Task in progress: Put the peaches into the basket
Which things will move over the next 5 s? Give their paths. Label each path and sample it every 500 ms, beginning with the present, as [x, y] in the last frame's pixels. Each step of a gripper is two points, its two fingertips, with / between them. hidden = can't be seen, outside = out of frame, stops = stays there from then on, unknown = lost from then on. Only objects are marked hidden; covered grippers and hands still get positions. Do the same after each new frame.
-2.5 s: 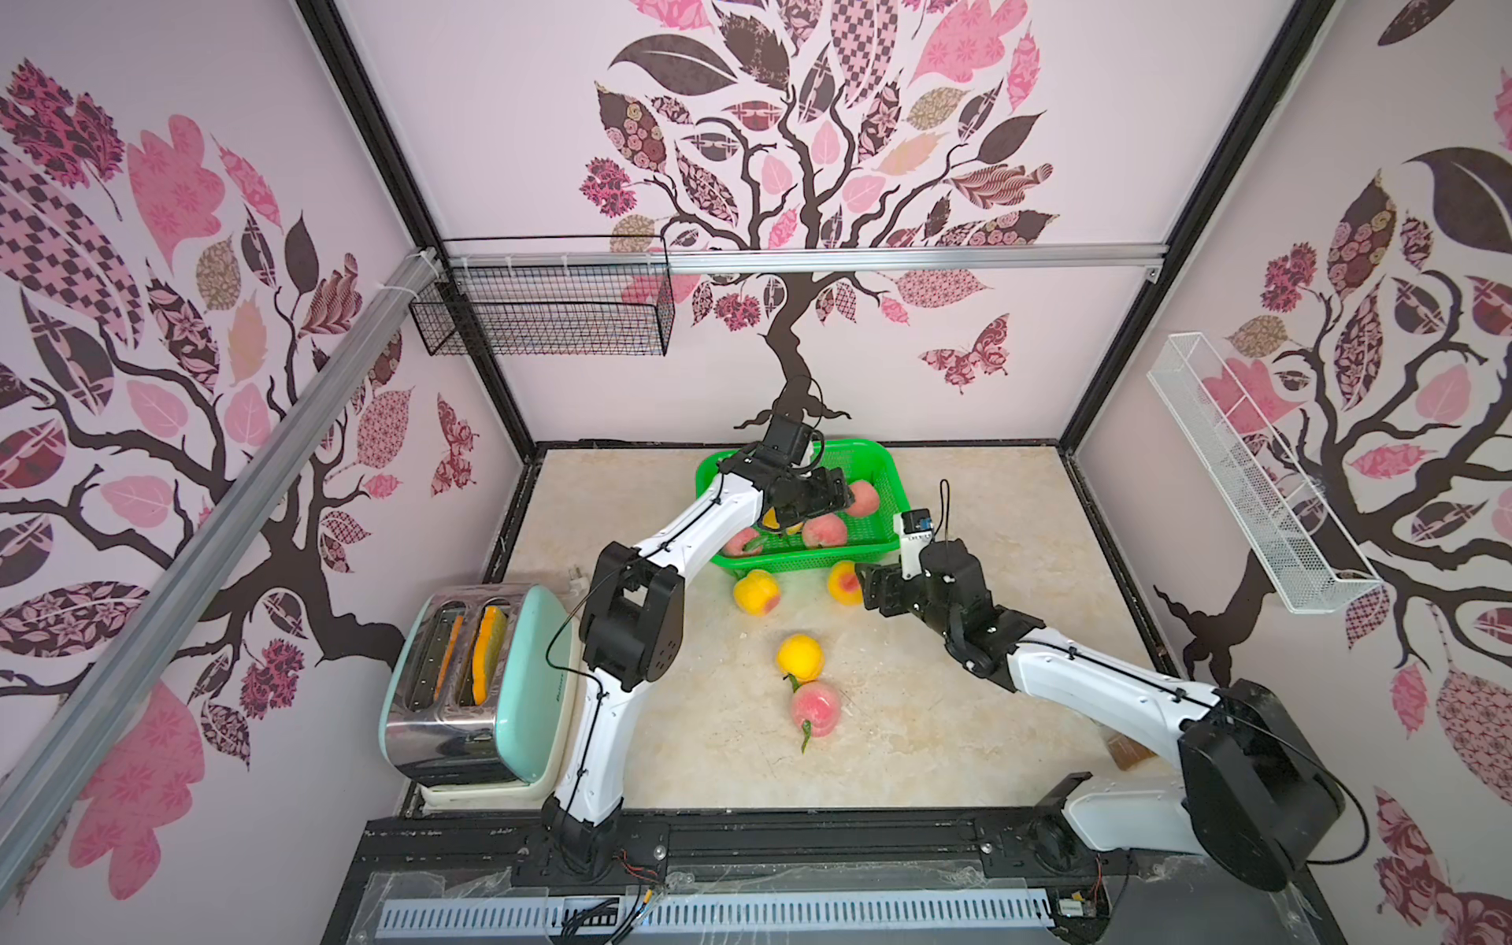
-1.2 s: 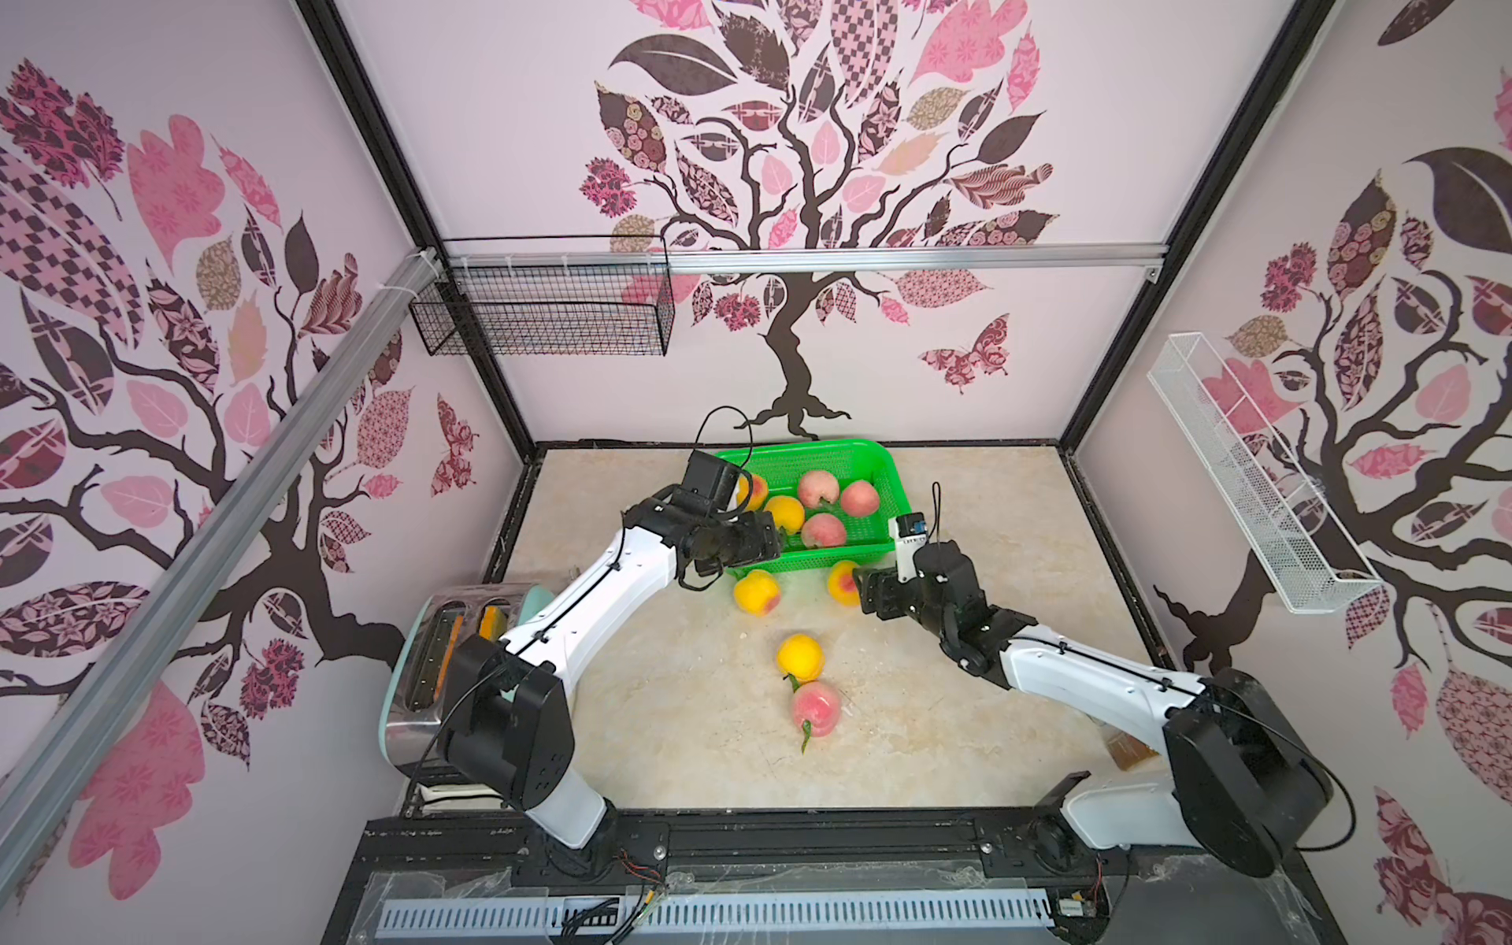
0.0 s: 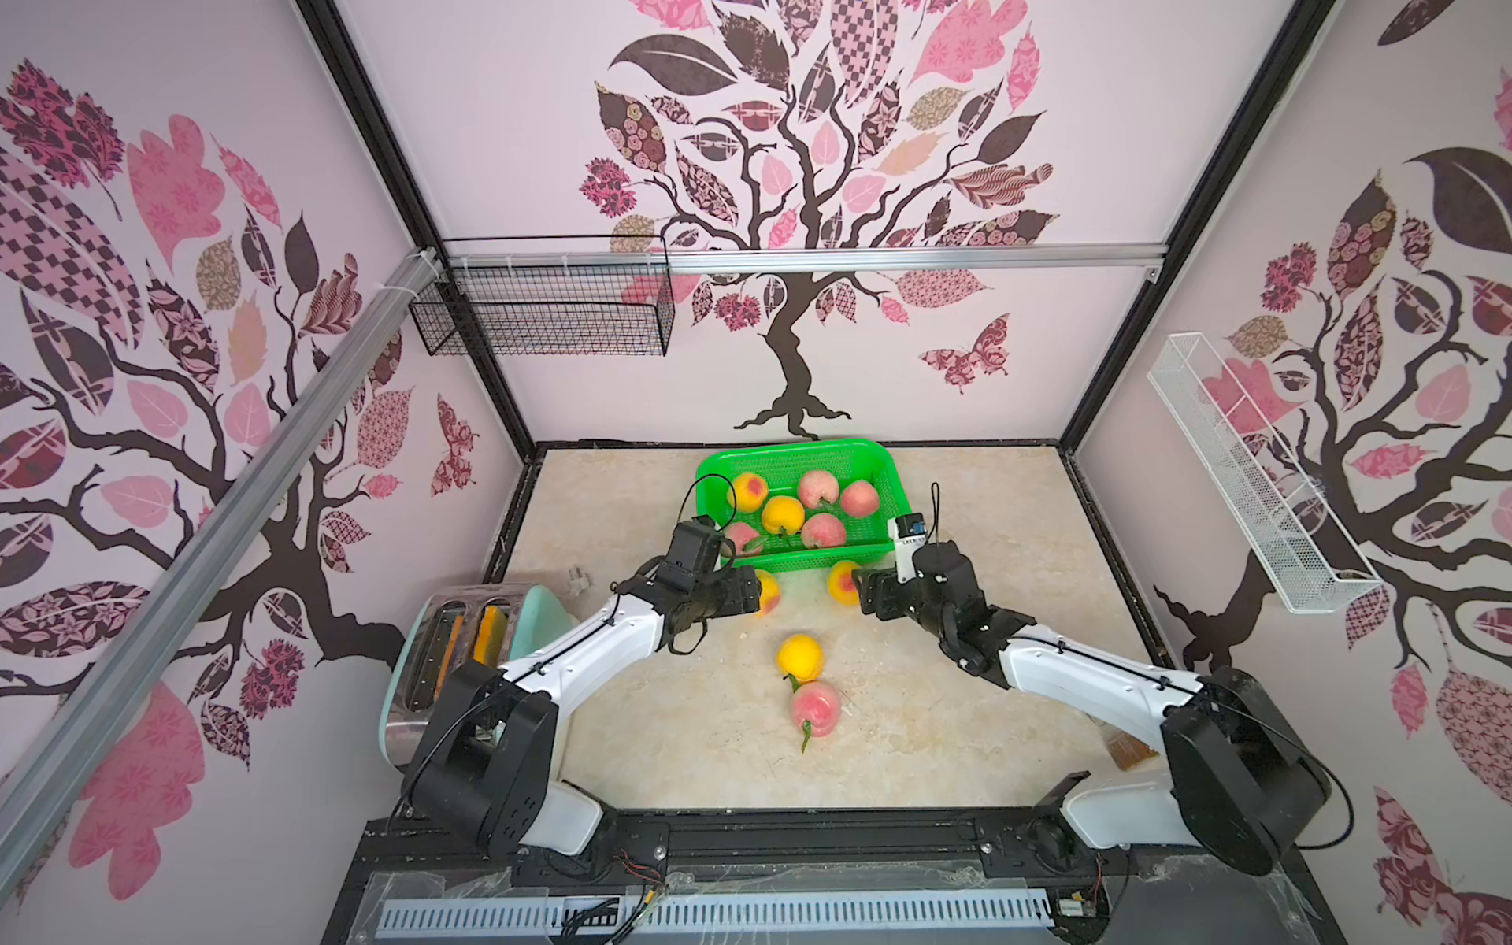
yellow-orange peach: [756, 591] [756, 591] [756, 591] hidden hidden [761, 591] [761, 588] [761, 574] [759, 540] [756, 507] [765, 510]
robot's left gripper: [714, 594]/[760, 587] [718, 596]/[763, 594] [733, 595]/[776, 598] [733, 596]/[775, 600] [737, 594]/[775, 597] [738, 594]/[776, 597] [738, 599]/[775, 601] [736, 586]/[774, 589] [743, 536]/[782, 539] [739, 524]/[776, 520] [747, 530]/[784, 526]

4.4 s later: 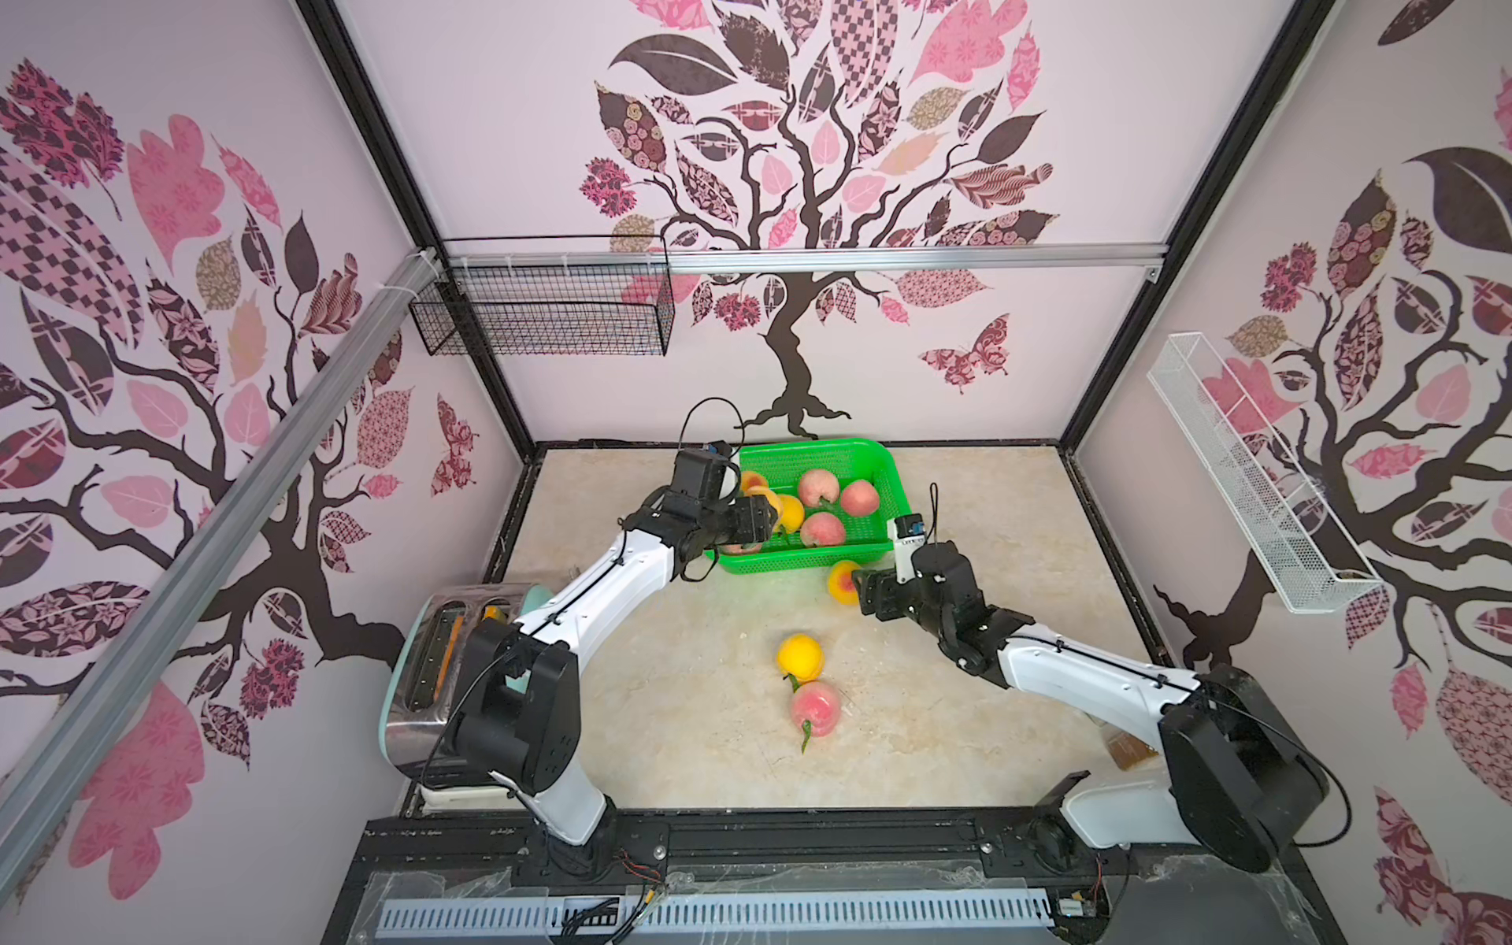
yellow-orange peach: [756, 508] [760, 507] [778, 522] [782, 534] stops
robot's left gripper: [737, 519]/[775, 515] [745, 530]/[782, 525] [756, 531]/[796, 528] [749, 533]/[794, 529] [749, 530]/[794, 526] [745, 532]/[791, 530] [734, 547]/[781, 547] [735, 615]/[781, 619] [759, 639]/[804, 646] [764, 642]/[808, 647] [770, 648]/[814, 654]

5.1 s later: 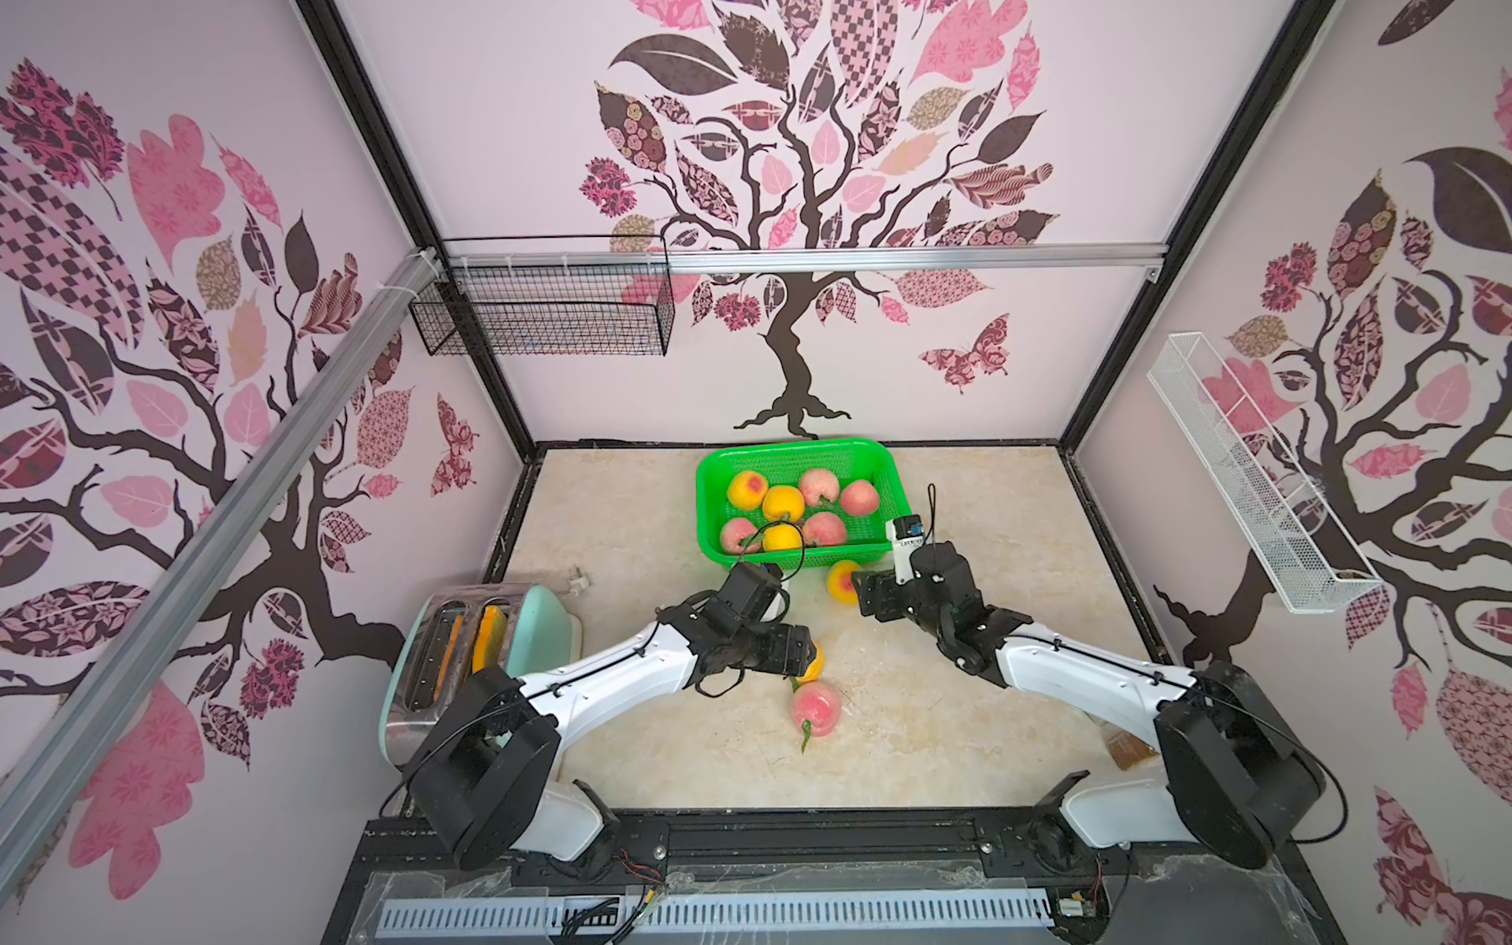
yellow peach with leaf: [801, 657] [801, 657] [801, 657] [804, 636] [807, 616] [813, 565] [789, 513] [784, 482] [763, 506] [751, 501] hidden
robot's left gripper: [770, 651]/[814, 656] [771, 661]/[816, 668] [775, 664]/[818, 670] [780, 662]/[818, 668] [783, 632]/[821, 639] [786, 568]/[827, 577] [760, 517]/[801, 521] [759, 485]/[801, 491] [739, 489]/[784, 491] [737, 493]/[787, 494] [720, 505]/[772, 506]

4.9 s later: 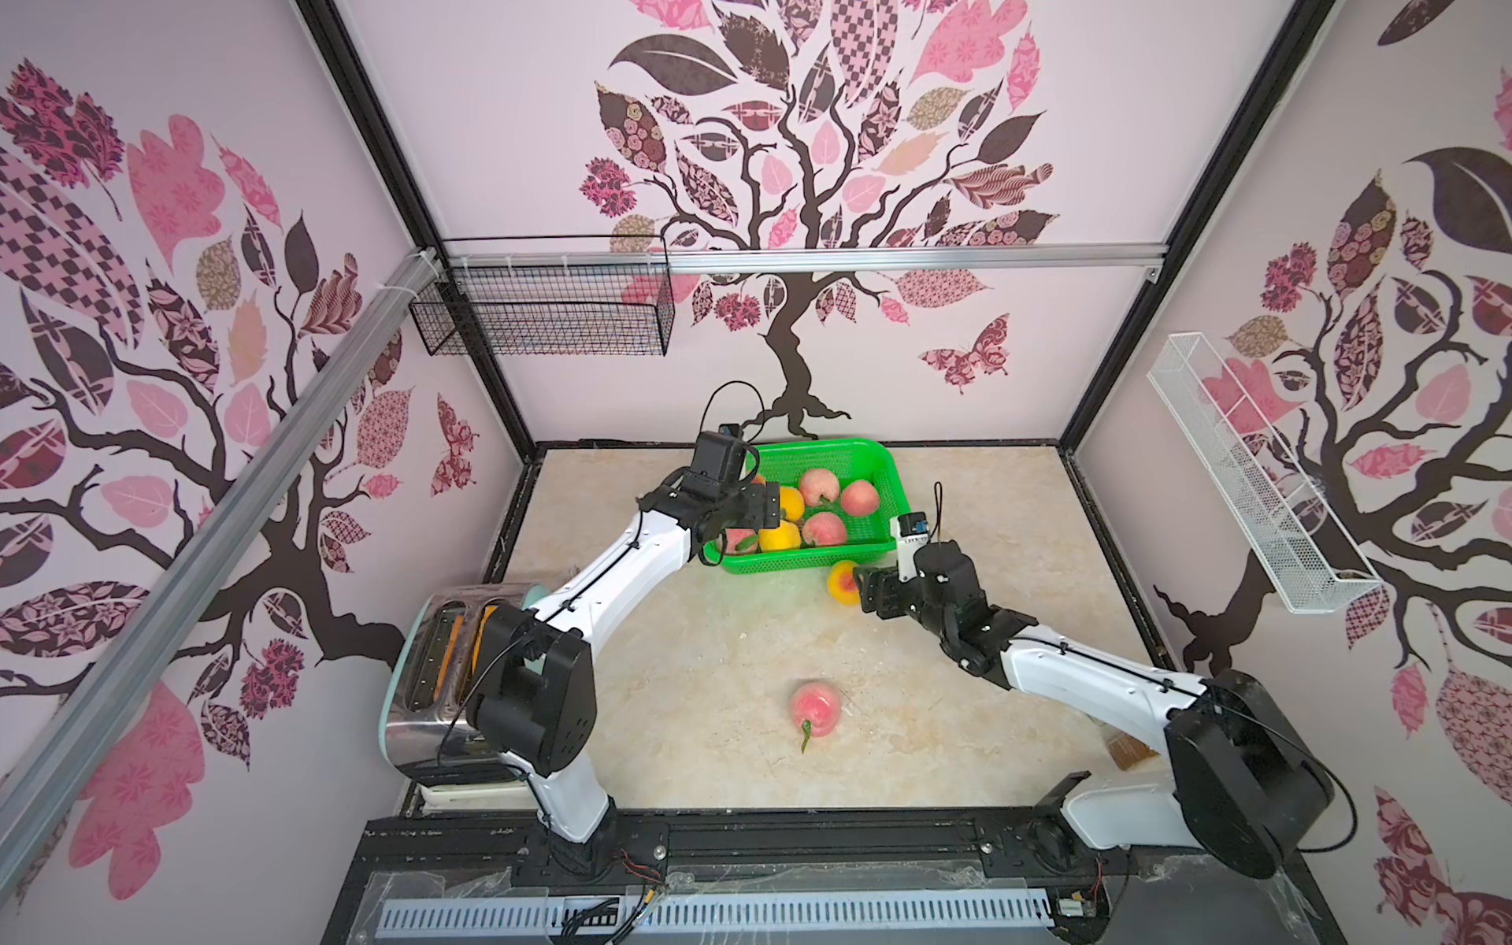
robot's left gripper: [724, 499]/[776, 500] [702, 537]/[755, 538] [686, 554]/[740, 552] [680, 586]/[734, 582] [678, 609]/[730, 602] stops
robot's right gripper: [854, 571]/[897, 564] [849, 585]/[891, 578] [846, 591]/[888, 584] [837, 584]/[878, 577] [832, 588]/[873, 581] [829, 588]/[869, 580] [827, 590]/[868, 582] [827, 593]/[864, 586] [828, 592]/[862, 585] [841, 594]/[874, 587] [854, 580]/[890, 572]

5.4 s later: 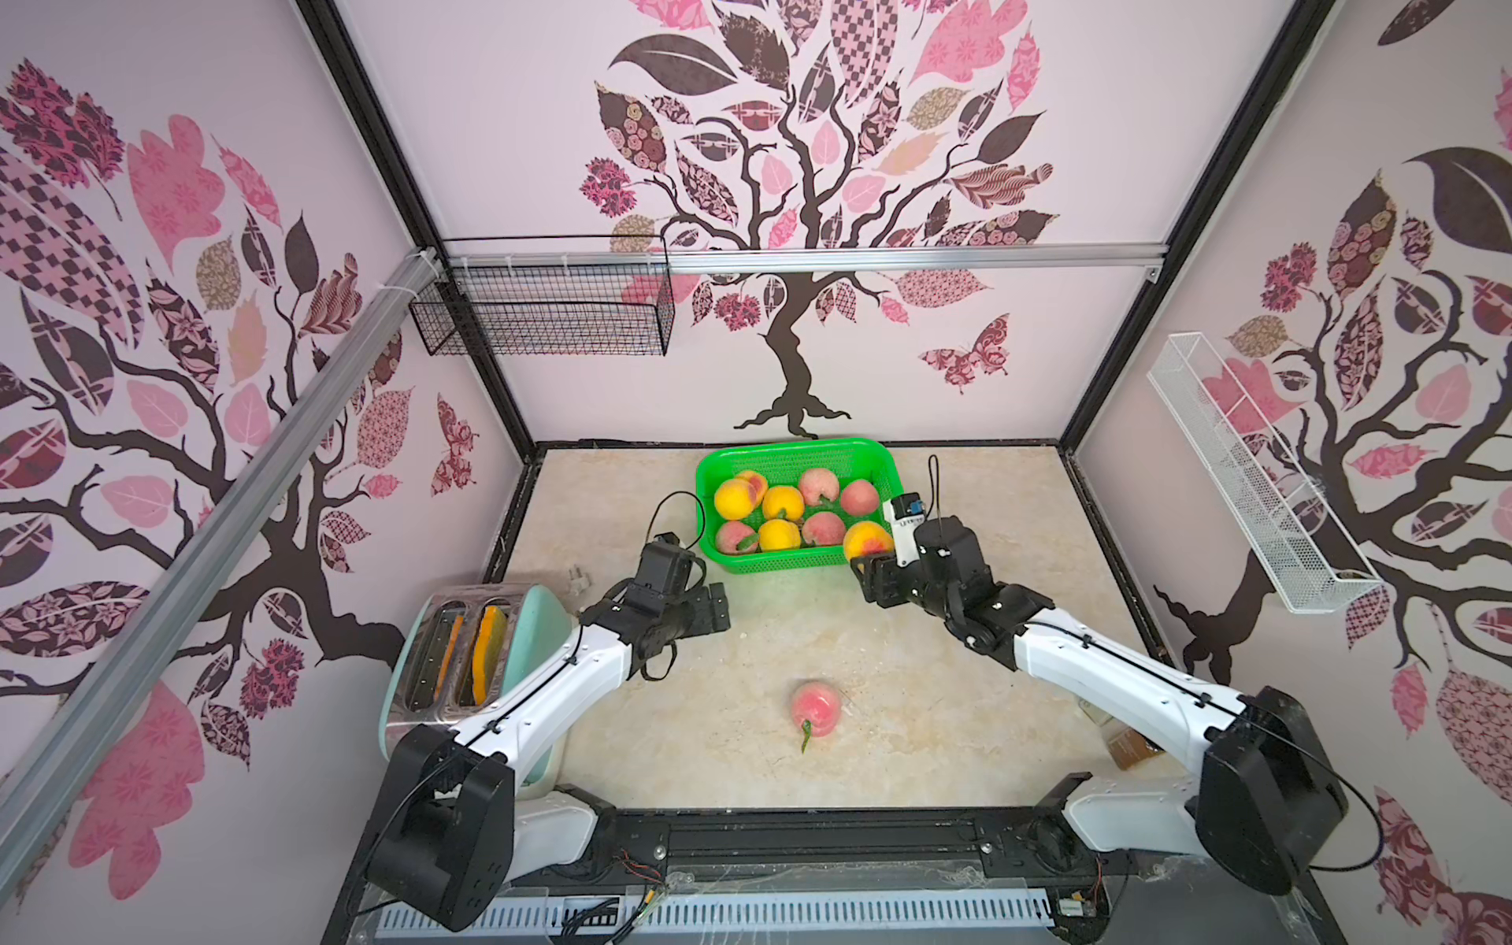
yellow-orange peach: [867, 546] [861, 522] [855, 498] [853, 475] [850, 468] [850, 470] [833, 489] [824, 498] stops
robot's left gripper: [674, 613]/[726, 604] [672, 618]/[724, 610] [671, 623]/[723, 615] [670, 625]/[722, 617] [668, 626]/[720, 618] [667, 627]/[720, 618] [667, 627]/[720, 618] [682, 635]/[733, 628] [725, 643]/[767, 640] [755, 670]/[796, 675] [781, 687]/[825, 700]
robot's right gripper: [852, 563]/[888, 554] [839, 540]/[876, 532] [826, 521]/[863, 514] [837, 487]/[874, 484] [835, 479]/[872, 475] [837, 481]/[876, 478] [836, 481]/[877, 478] [843, 491]/[885, 488] [860, 526]/[902, 524] [870, 554]/[913, 552] [871, 554]/[912, 553]

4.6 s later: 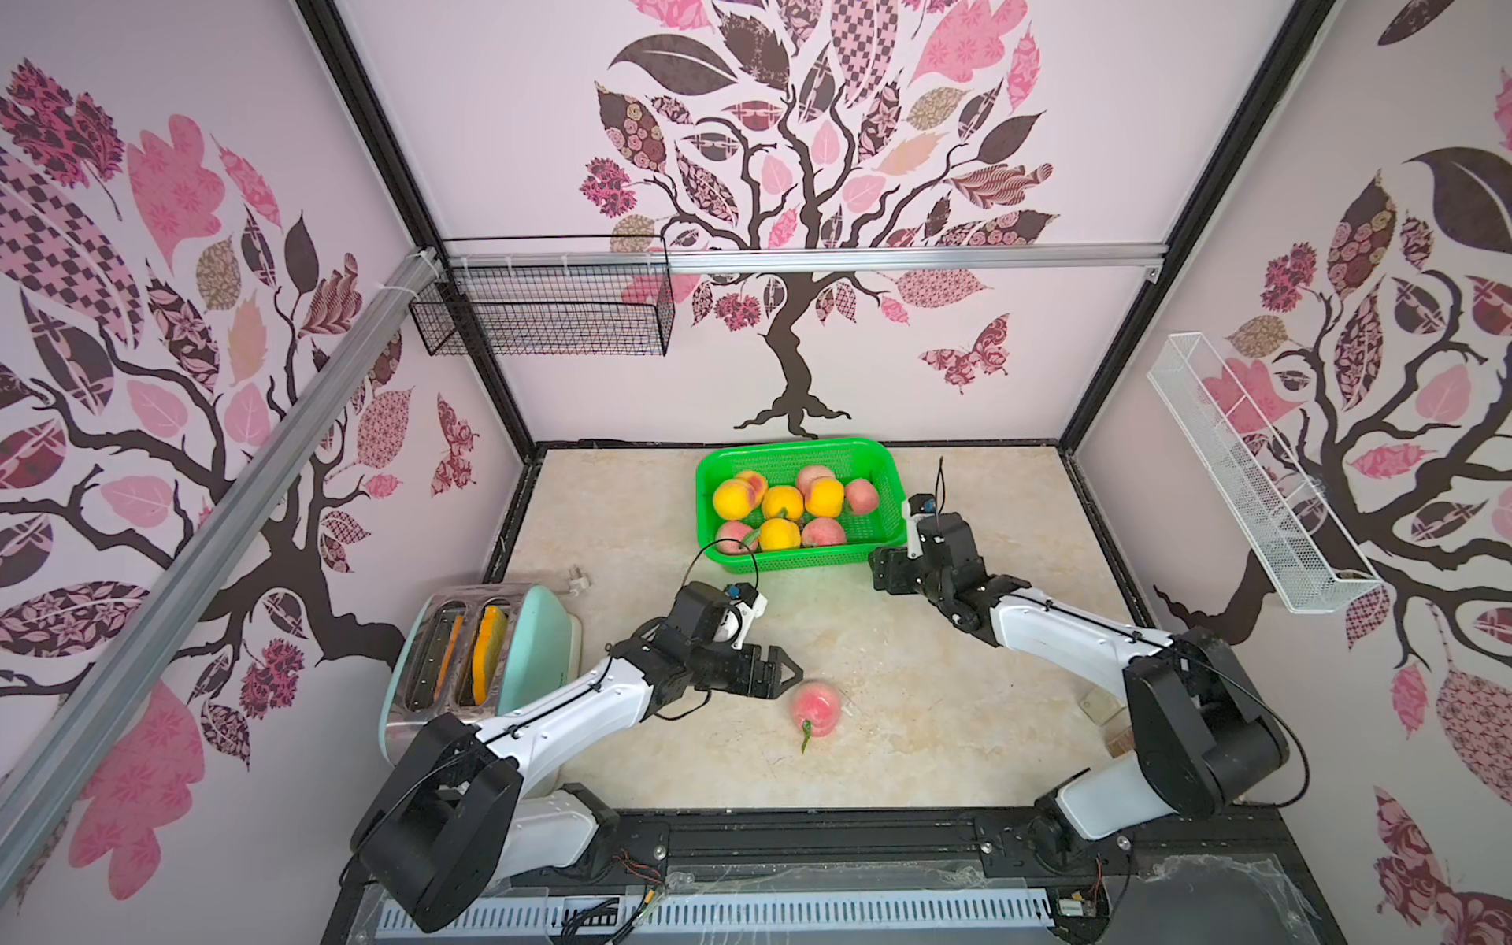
pink peach with leaf: [815, 709] [815, 709] [815, 709] [816, 709] [817, 703] [815, 671] [814, 640] [812, 599] [809, 543] [806, 487] [791, 472]
robot's left gripper: [761, 672]/[802, 678] [781, 690]/[824, 703] [796, 697]/[841, 714] [797, 704]/[839, 719] [801, 704]/[838, 718] [800, 692]/[835, 708] [797, 654]/[834, 672] [799, 581]/[838, 599] [787, 532]/[829, 548] [777, 481]/[820, 490] [760, 475]/[807, 476]

